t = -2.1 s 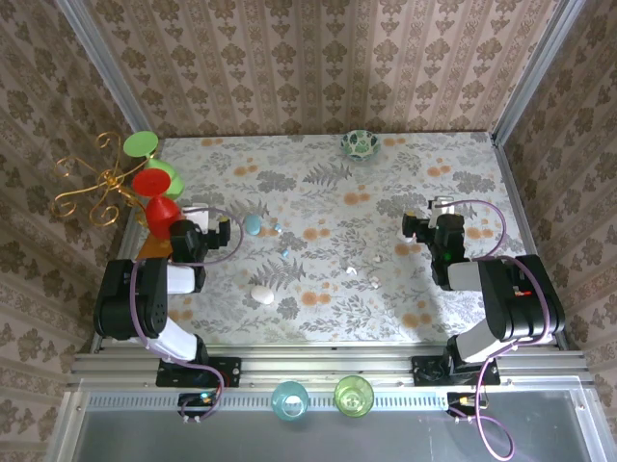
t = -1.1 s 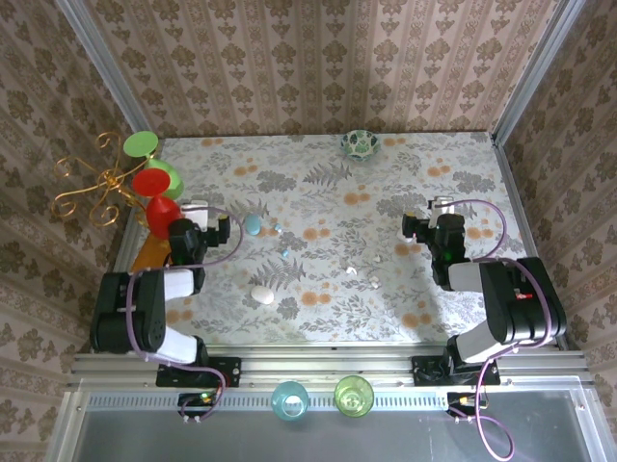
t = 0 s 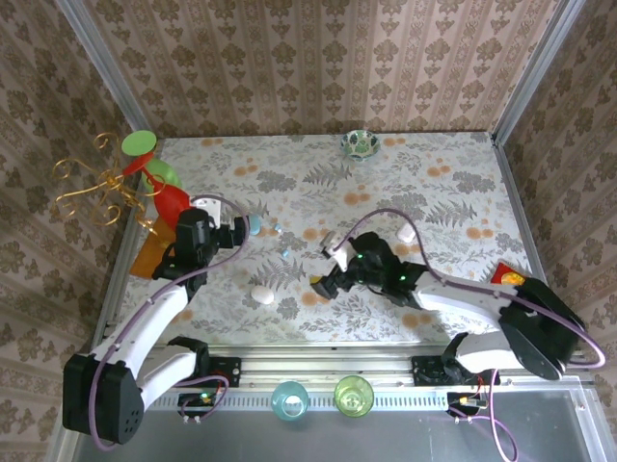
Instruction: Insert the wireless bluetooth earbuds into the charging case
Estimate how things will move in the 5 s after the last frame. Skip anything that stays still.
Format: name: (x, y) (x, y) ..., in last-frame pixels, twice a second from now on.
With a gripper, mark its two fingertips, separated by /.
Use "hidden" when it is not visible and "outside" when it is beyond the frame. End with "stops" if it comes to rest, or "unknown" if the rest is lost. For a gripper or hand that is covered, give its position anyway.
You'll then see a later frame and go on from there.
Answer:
white oval charging case: (262, 295) (262, 295) (262, 295) (273, 287) (297, 267) (310, 251) (309, 250) (309, 251) (310, 251) (316, 249) (340, 238)
red plastic goblet: (160, 192) (164, 195) (167, 198) stops
robot's left gripper: (205, 215)/(241, 216) (207, 218)/(242, 219) (209, 222)/(243, 222) (218, 229)/(251, 230) (223, 228)/(257, 229) (230, 224)/(263, 227) (228, 228)/(262, 232) (232, 228)/(265, 234) (233, 228)/(267, 234) (236, 226)/(270, 234) (256, 223)/(288, 238)
robot's right gripper: (313, 277)/(332, 249) (264, 302)/(276, 270) (256, 300)/(267, 270) (263, 283)/(279, 258) (294, 255)/(319, 242) (307, 234)/(338, 228) (298, 231)/(327, 224) (301, 249)/(319, 242) (301, 247)/(316, 242) (305, 245)/(317, 241) (337, 227)/(349, 229)

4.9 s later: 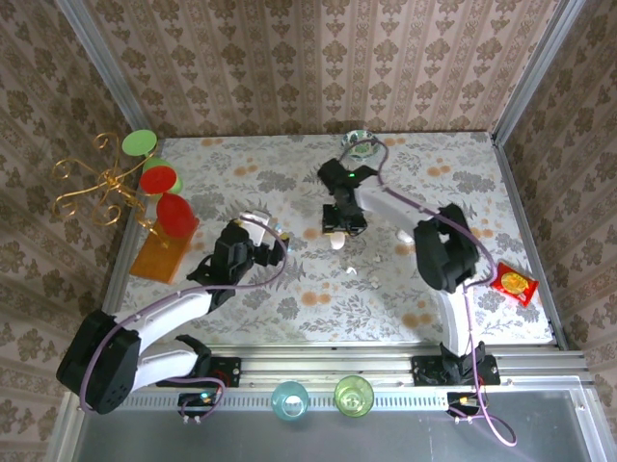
white oval charging case: (337, 240) (351, 230) (351, 220) (349, 218) (348, 218) (347, 218) (345, 221) (343, 226) (344, 232) (344, 238) (344, 242)
robot's left gripper: (250, 222)/(282, 235) (301, 227)/(324, 255) (332, 215)/(349, 241) (337, 210)/(350, 229) (341, 211)/(351, 225) (343, 213)/(350, 223) (336, 214)/(343, 224) (337, 223)/(341, 234) (339, 233)/(340, 245) stops
robot's right gripper: (330, 232)/(343, 232) (347, 219)/(358, 225) (349, 209)/(357, 217) (347, 207)/(354, 215) (346, 207)/(353, 215) (345, 203)/(356, 217) (374, 191)/(399, 202) (372, 238)/(395, 215) (362, 263)/(369, 232) (346, 254)/(347, 231) (345, 257)/(346, 233)

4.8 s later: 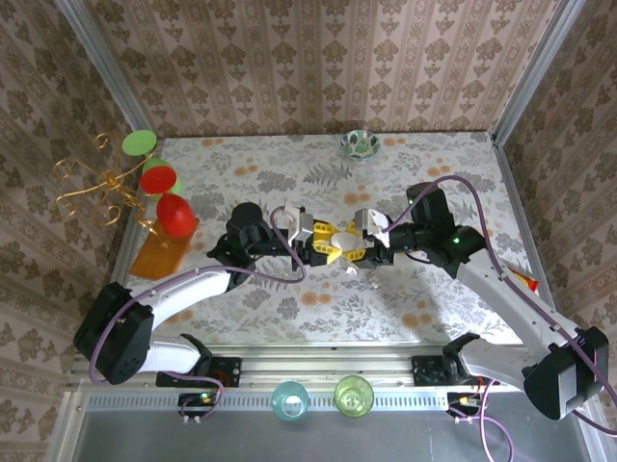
robot's right gripper: (344, 255)/(345, 234) (347, 255)/(348, 238) (348, 253)/(348, 240) (347, 252)/(348, 239) (345, 248)/(346, 235) (345, 248)/(346, 235) (345, 251)/(348, 227) (346, 247)/(349, 223) (346, 244)/(351, 220) (347, 234)/(354, 210) (345, 237)/(355, 206)

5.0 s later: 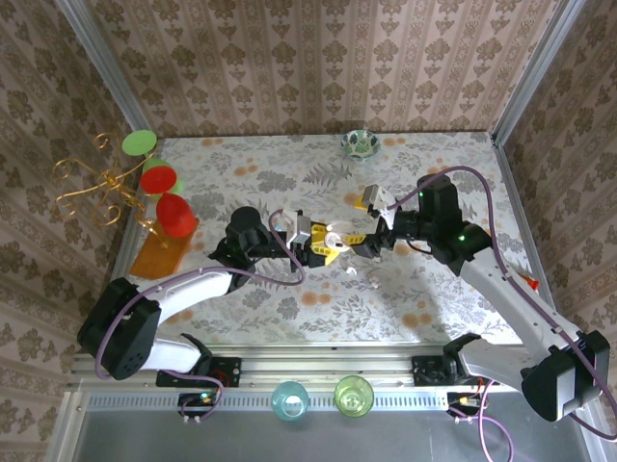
white oval charging case: (338, 239) (332, 229) (323, 228) (325, 229) (324, 229) (322, 228) (318, 230) (309, 227) stops
robot's left gripper: (337, 239)/(338, 250) (330, 230)/(332, 241) (321, 230)/(325, 240) (322, 230)/(326, 241) (322, 230)/(326, 241) (319, 229)/(323, 240) (316, 233)/(320, 243) (305, 226)/(310, 237) stops
robot's right gripper: (345, 237)/(355, 206) (359, 237)/(373, 202) (386, 214)/(413, 206) (378, 242)/(404, 243) (370, 260)/(388, 259) (364, 268)/(382, 267) (374, 279)/(389, 276) (365, 283)/(377, 277) (368, 284)/(377, 279) (373, 286)/(379, 283) (368, 283)/(372, 281)

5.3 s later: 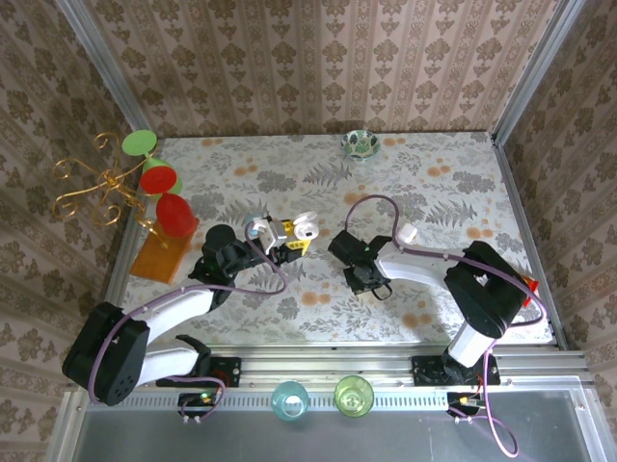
white oval charging case: (307, 227) (301, 223) (296, 219) (296, 219) (296, 219) (297, 220) (303, 224) (309, 229) (315, 231) (318, 229) (319, 228)
white earbud: hidden hidden hidden hidden hidden hidden hidden hidden (331, 237) (319, 232) (317, 231)
robot's left gripper: (303, 228)/(308, 239) (298, 225)/(303, 235) (294, 221)/(299, 231) (293, 221)/(298, 231) (293, 221)/(298, 231) (293, 221)/(299, 231) (295, 223)/(301, 233) (303, 228)/(308, 238) (313, 233)/(317, 243) (317, 230)/(322, 241) (318, 229)/(322, 239)
robot's right gripper: (362, 283)/(368, 281) (365, 285)/(375, 280) (362, 282)/(372, 277) (363, 285)/(370, 281) (364, 284)/(368, 281) (368, 271)/(373, 270) (360, 258)/(363, 260) (350, 244)/(352, 246) (329, 230)/(331, 232) (318, 227)/(321, 228) (317, 227)/(319, 229)

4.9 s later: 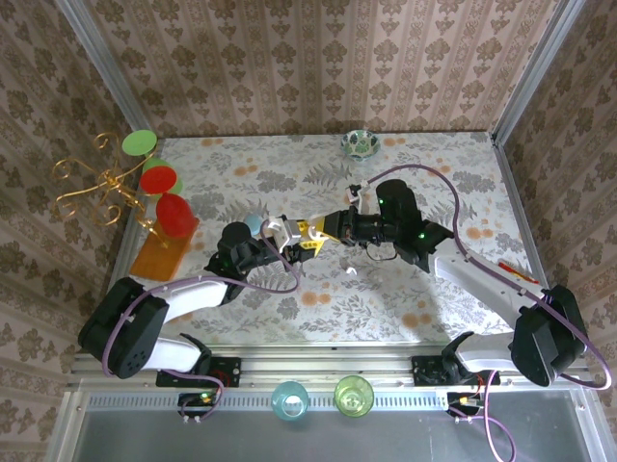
robot's right gripper: (317, 228)/(319, 229) (315, 220)/(316, 222) (315, 221)/(317, 223) (317, 221)/(319, 223) (314, 221)/(316, 223) (315, 221)/(319, 223) (316, 221)/(319, 223) (321, 212)/(324, 214) (320, 209)/(322, 212) (319, 211)/(321, 213) (314, 214)/(316, 217)

